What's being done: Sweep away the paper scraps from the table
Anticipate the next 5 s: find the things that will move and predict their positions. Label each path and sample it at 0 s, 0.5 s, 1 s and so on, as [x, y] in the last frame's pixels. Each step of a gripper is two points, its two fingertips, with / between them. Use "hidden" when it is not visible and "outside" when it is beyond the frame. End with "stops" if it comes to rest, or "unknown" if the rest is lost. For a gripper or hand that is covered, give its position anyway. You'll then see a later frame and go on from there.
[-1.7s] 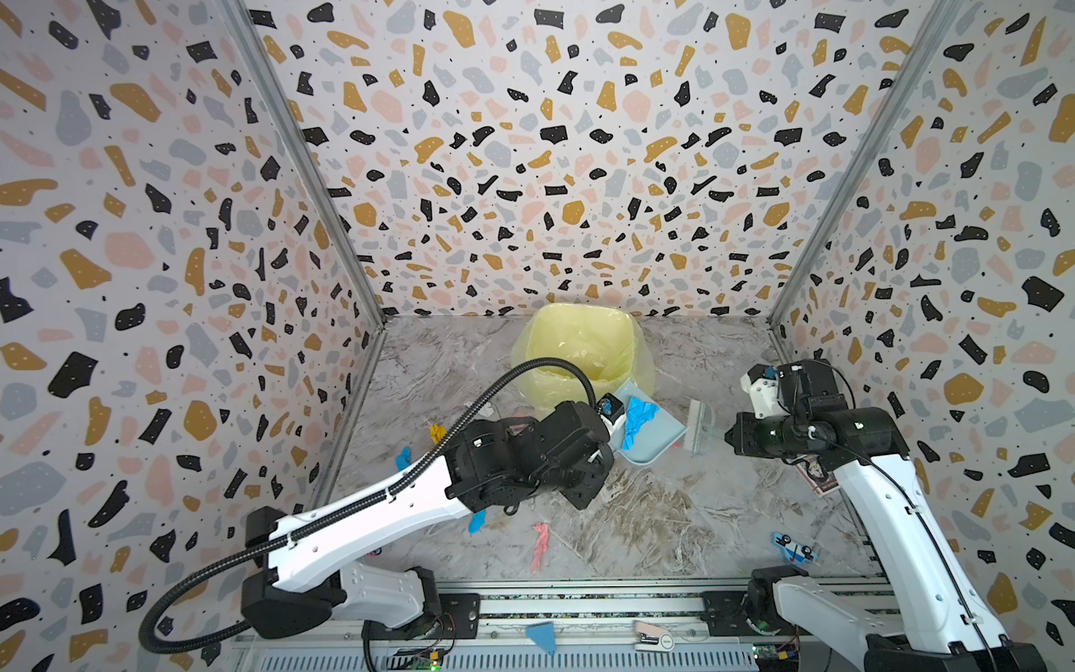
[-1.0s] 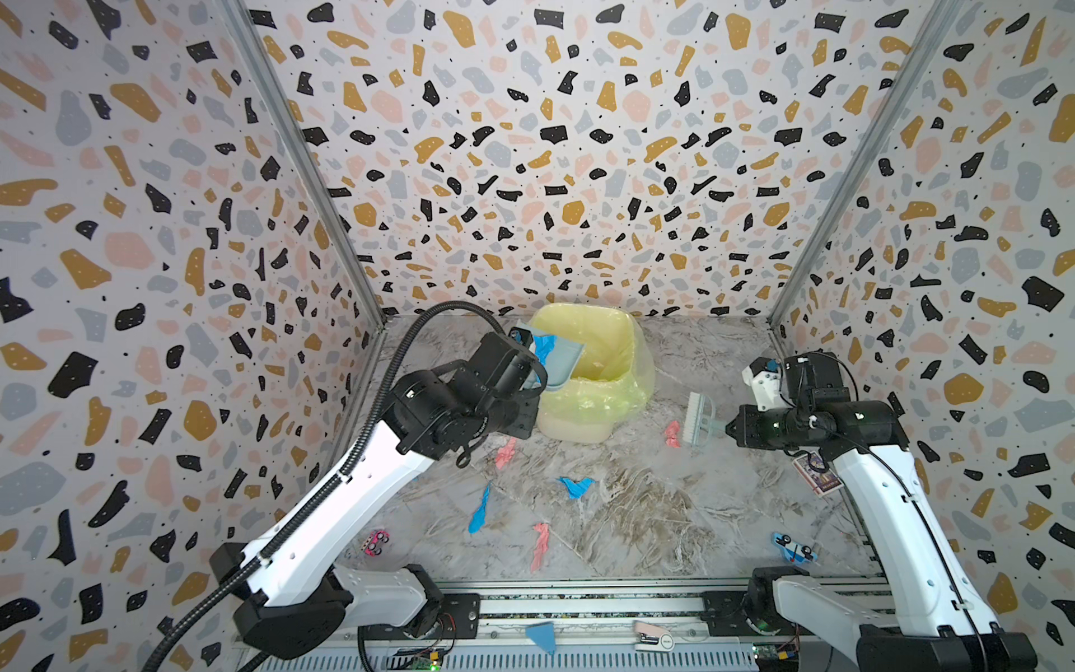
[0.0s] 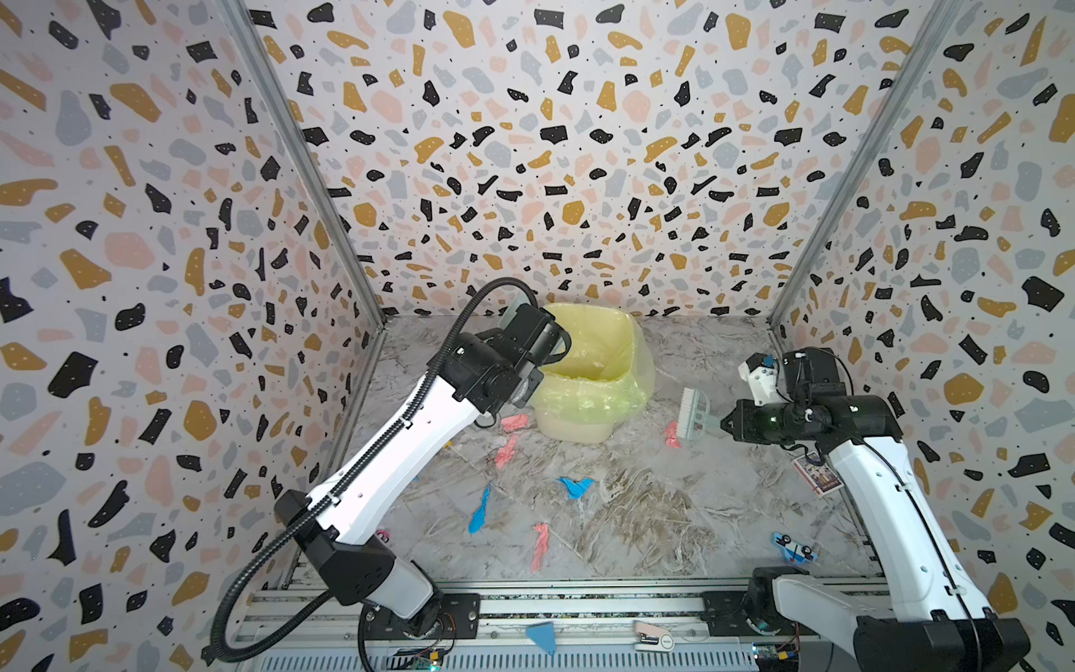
light blue dustpan: [536, 333] [545, 322] [556, 321] [564, 328] [570, 323] [592, 302] [636, 332] [665, 415] [660, 469] [647, 488] [634, 502]
small hand brush: [700, 415] [699, 419] [698, 421] [696, 422] [695, 422] [700, 415] [713, 408] [728, 401] [720, 401] [699, 404] [685, 414]
robot's left gripper: [503, 367]/[511, 372] [522, 348]/[528, 355] [525, 345]/[528, 353] [539, 344]/[539, 352] [545, 336]/[544, 344] [549, 323]/[552, 332] [584, 347]/[591, 356] [622, 449]/[628, 458] [611, 495]/[617, 504] [605, 507]/[610, 515] [595, 517]/[600, 525]
robot's right gripper: [721, 423]/[724, 423] [721, 426]/[724, 426] [719, 426]/[722, 427] [719, 428]/[721, 429] [719, 429]/[721, 430] [720, 427]/[723, 428] [733, 413]/[736, 413] [746, 409]/[749, 409] [730, 408]/[733, 408] [709, 411]/[712, 410] [694, 416]/[696, 414]

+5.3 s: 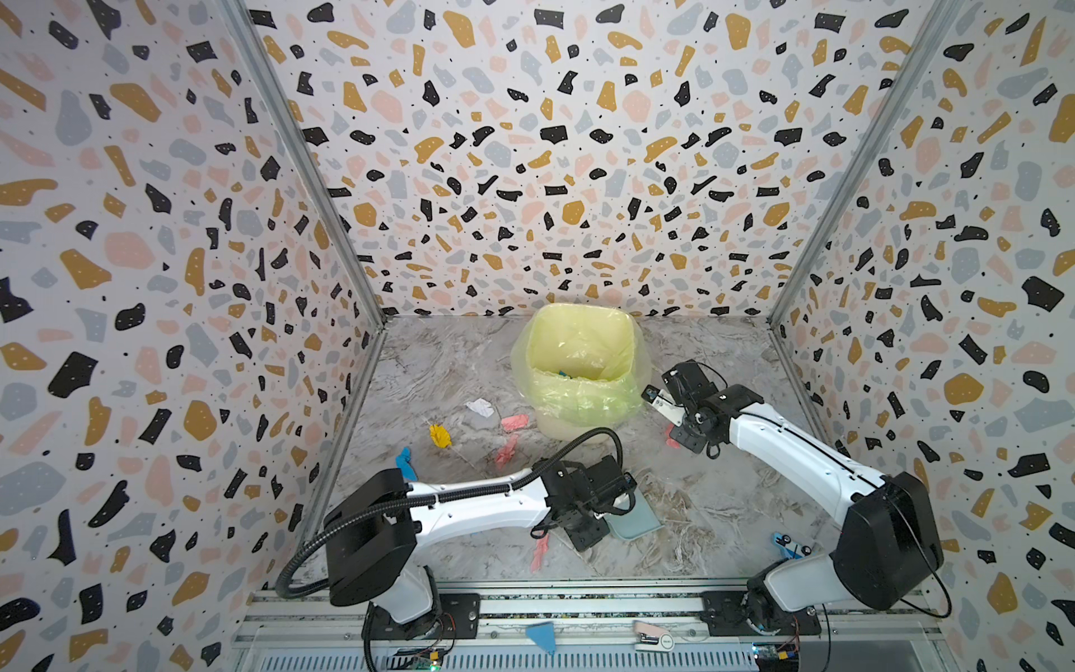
light blue dustpan: [628, 507] [628, 506] [635, 499] [636, 490] stops
small hand brush: [679, 425] [667, 454] [677, 450] [677, 449] [676, 449] [668, 452] [663, 442] [652, 450] [648, 448] [653, 439] [659, 431]
pink paper scrap: [672, 435] [663, 467] [665, 465] [665, 465] [664, 466] [654, 472] [643, 472] [642, 474] [635, 484] [638, 471] [652, 454]
robot's left gripper: [588, 524]/[593, 532] [588, 522]/[593, 530] [597, 515]/[602, 522] [600, 506]/[605, 513] stops
robot's right gripper: [688, 424]/[690, 422] [669, 447]/[671, 444] [689, 447]/[691, 445] [687, 450]/[689, 448] [685, 453]/[687, 451] [668, 453]/[670, 450] [671, 440]/[673, 437] [656, 443]/[657, 441] [647, 449]/[648, 447] [660, 434]/[662, 432] [670, 427]/[672, 425]

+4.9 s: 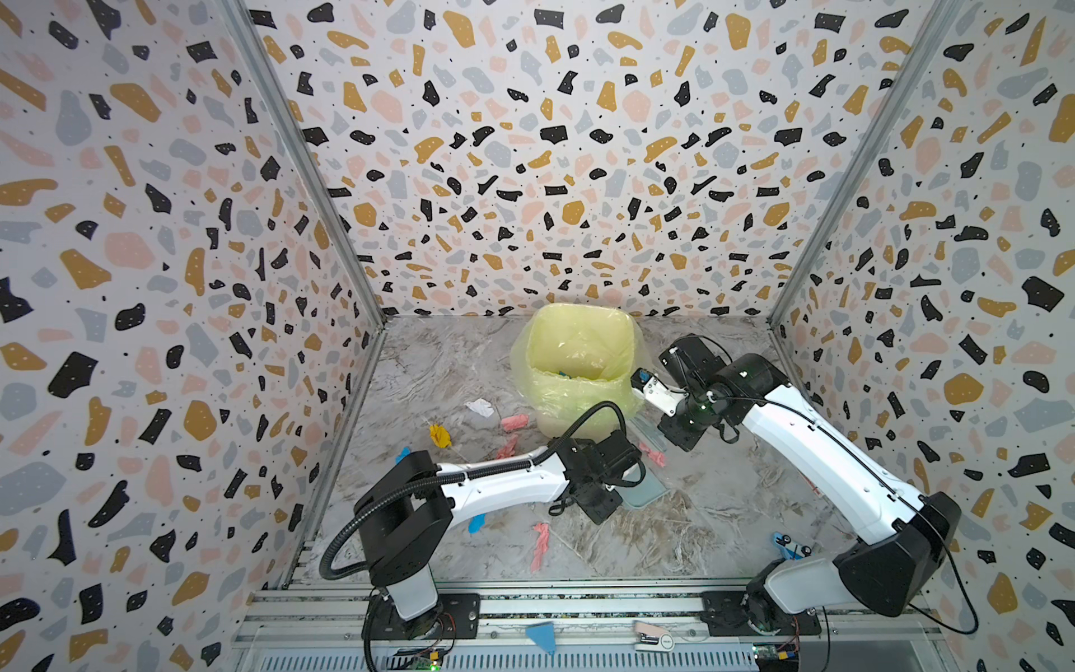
light blue dustpan: [635, 482] [632, 481] [625, 476] [625, 479] [625, 479] [626, 476] [626, 471] [622, 460] [607, 457] [595, 470] [545, 426]
small hand brush: [657, 433] [667, 426] [660, 439] [661, 437] [652, 447] [653, 441] [661, 422] [670, 415] stops
pink paper scrap: [652, 455] [655, 450] [651, 460] [643, 473] [630, 480] [624, 480] [624, 472] [618, 461] [602, 457] [589, 475] [541, 433]
robot's left gripper: [598, 499]/[604, 505] [597, 499]/[603, 505] [591, 496]/[597, 502] [591, 497]/[597, 503] [591, 497]/[597, 503] [592, 496]/[599, 502] [593, 488]/[600, 494] [586, 487]/[592, 494] [566, 486]/[574, 492] [557, 512]/[565, 518] [518, 478]/[528, 482]
robot's right gripper: [666, 430]/[668, 427] [675, 421]/[677, 419] [661, 442]/[662, 440] [666, 432]/[668, 429] [648, 453]/[650, 451] [654, 442]/[656, 440] [680, 421]/[682, 420] [697, 411]/[700, 409] [706, 427]/[708, 426] stops

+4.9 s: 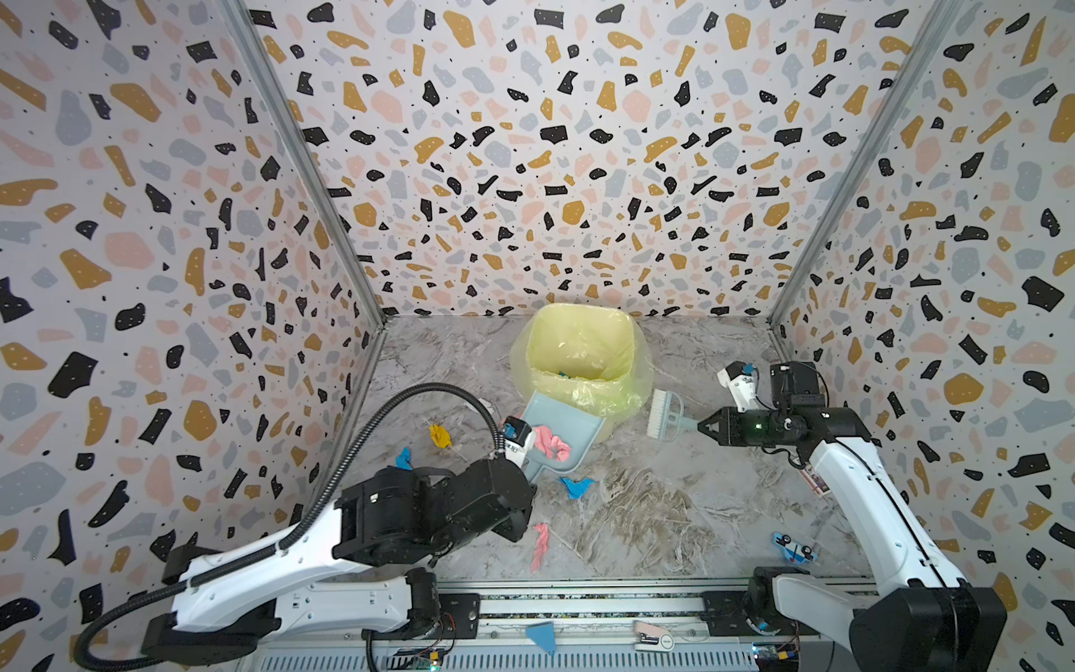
light blue dustpan: [556, 437] [472, 356] [495, 336] [519, 324] [533, 316] [547, 329] [555, 330] [564, 317] [556, 358] [551, 415] [559, 449]
small hand brush: [672, 417] [672, 415] [670, 413] [670, 425] [666, 435] [664, 439] [662, 444] [631, 472] [583, 482] [569, 480] [617, 477]
pink paper scrap: [551, 442] [474, 373] [494, 349] hidden hidden hidden hidden hidden hidden hidden hidden
V-shaped blue paper scrap: [576, 487] [576, 487] [576, 487] [576, 487] [576, 487] [576, 487] [576, 487] [576, 487] [576, 487] [573, 491] [620, 488]
robot's left gripper: [524, 485]/[534, 489] [459, 414]/[471, 416] [471, 379]/[481, 381] [489, 351]/[498, 356] [506, 336]/[512, 343] [527, 349]/[531, 358] [528, 350]/[530, 358] [539, 337]/[546, 345] [517, 398]/[526, 404] [514, 453]/[522, 458] [522, 485]/[530, 490]
robot's right gripper: [699, 425]/[701, 425] [700, 424]/[702, 424] [700, 423]/[702, 423] [697, 433]/[699, 433] [692, 440]/[694, 440] [689, 443]/[691, 444] [687, 446]/[689, 446] [674, 469]/[675, 468] [619, 485]/[620, 485] [598, 481]/[599, 482] [630, 478]/[632, 479]

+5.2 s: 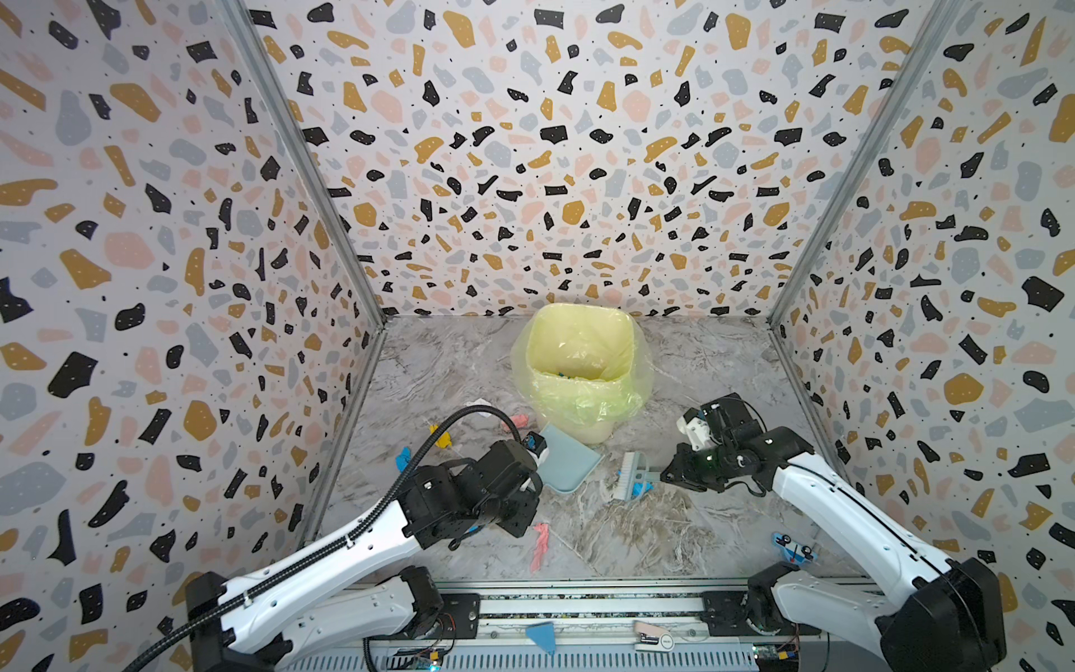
light blue dustpan: [563, 462] [586, 492] [601, 500] [611, 504] [614, 505] [618, 506] stops
small hand brush: [637, 475] [675, 445] [682, 452] [681, 456] [670, 459] [658, 462] [645, 470] [643, 471] [653, 466] [653, 474] [658, 466]
robot's left gripper: [527, 498]/[535, 503] [549, 522]/[556, 528] [566, 525]/[572, 532] [574, 523]/[580, 530] [578, 523]/[584, 530] stops
robot's right gripper: [659, 475]/[661, 476] [692, 448]/[695, 448] [688, 453]/[691, 453] [683, 457]/[686, 456] [670, 466]/[672, 465] [669, 459]/[672, 458] [644, 471]/[646, 469] [654, 464]/[657, 463] [668, 463]/[671, 462] [647, 478]/[650, 476] [666, 466]/[668, 465]

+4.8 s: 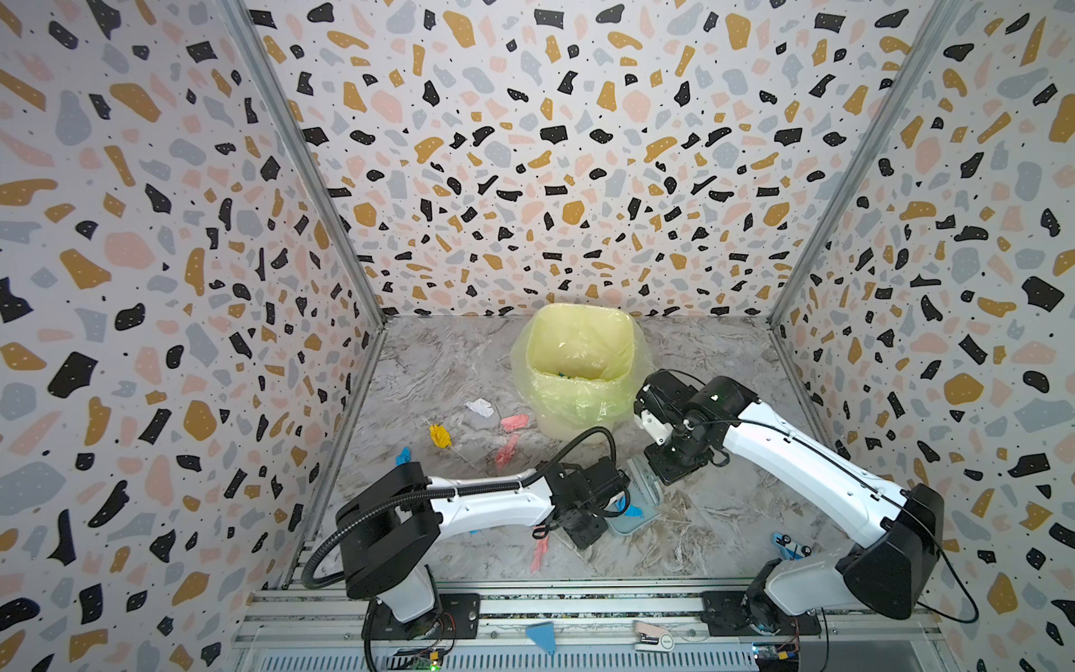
light blue dustpan: [625, 506] [622, 498] [616, 480] [609, 463] [591, 439] [555, 385] [516, 346] [519, 333] [535, 328] [548, 320] [561, 331]
small hand brush: [648, 475] [669, 454] [674, 440] stops
V-shaped blue paper scrap: [627, 506] [631, 495] [623, 479] [616, 461] [598, 440] [563, 390] [520, 351] [529, 343] [546, 344] [561, 319] [571, 334]
robot's left gripper: [585, 524]/[591, 531] [585, 515]/[591, 522] [575, 505]/[581, 513] [564, 492]/[571, 500] [549, 476]/[556, 483] [513, 426]/[522, 431] [477, 385]/[487, 388] [497, 365]/[505, 370] [512, 353]/[519, 359] [526, 342]/[530, 350] [538, 341]/[539, 349]
robot's right gripper: [658, 473]/[661, 471] [681, 450]/[684, 449] [686, 442]/[689, 441] [682, 436]/[685, 436] [680, 435]/[683, 434] [680, 431]/[682, 431] [688, 427]/[691, 427] stops

